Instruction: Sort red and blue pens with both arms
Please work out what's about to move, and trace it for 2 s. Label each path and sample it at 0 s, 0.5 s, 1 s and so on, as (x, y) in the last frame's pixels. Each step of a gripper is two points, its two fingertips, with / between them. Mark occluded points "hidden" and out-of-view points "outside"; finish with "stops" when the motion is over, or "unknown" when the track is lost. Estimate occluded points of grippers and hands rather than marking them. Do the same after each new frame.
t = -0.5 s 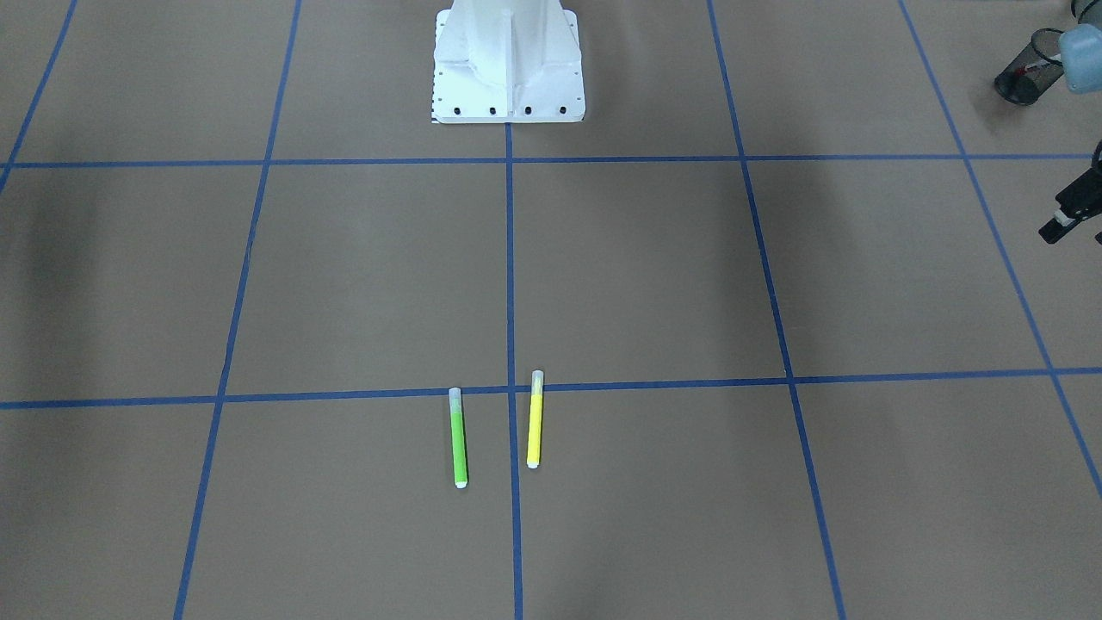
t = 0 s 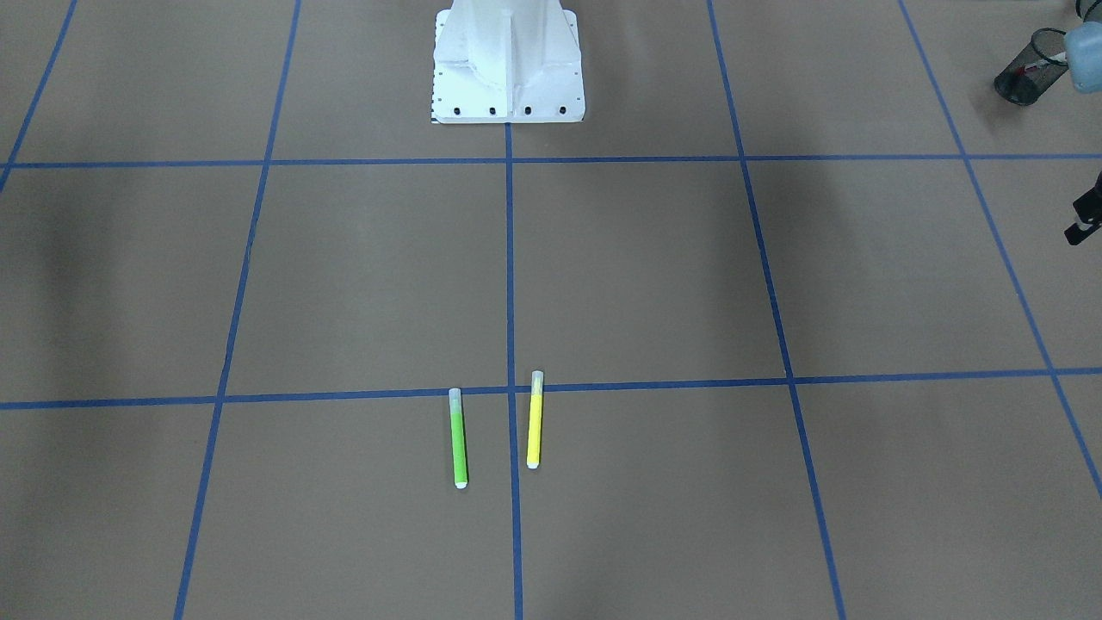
robot's left gripper: outside/(1067, 244) outside/(1075, 237) outside/(1061, 219) stops

